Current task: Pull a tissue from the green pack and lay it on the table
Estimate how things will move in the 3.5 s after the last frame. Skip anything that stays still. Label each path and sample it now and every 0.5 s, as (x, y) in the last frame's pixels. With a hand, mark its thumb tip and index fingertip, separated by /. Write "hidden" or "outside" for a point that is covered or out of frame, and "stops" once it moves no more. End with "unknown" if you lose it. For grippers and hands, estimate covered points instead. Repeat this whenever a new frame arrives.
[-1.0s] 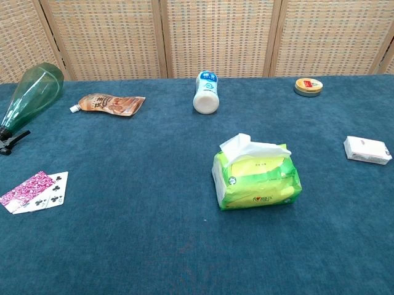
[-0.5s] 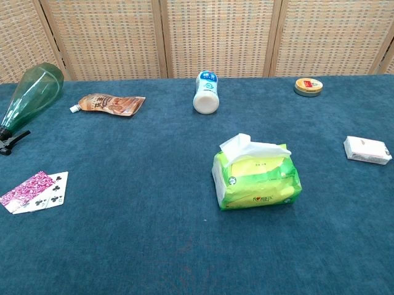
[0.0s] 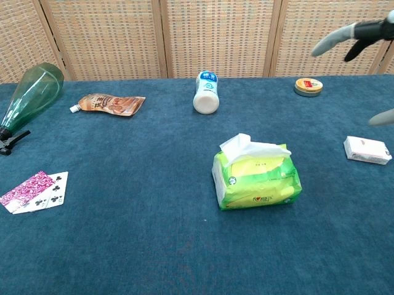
white tissue sheet: (251, 149) (251, 149) (251, 148) (254, 125) (259, 52) (268, 51) (259, 113) (260, 135)
five-fingered robot hand: (370, 122)/(313, 54) (297, 163)/(254, 117) (264, 151)/(256, 138) (259, 110)/(258, 103) (272, 8)/(272, 3) (275, 22)/(278, 17) (272, 110)/(255, 81) (297, 82)/(276, 22)

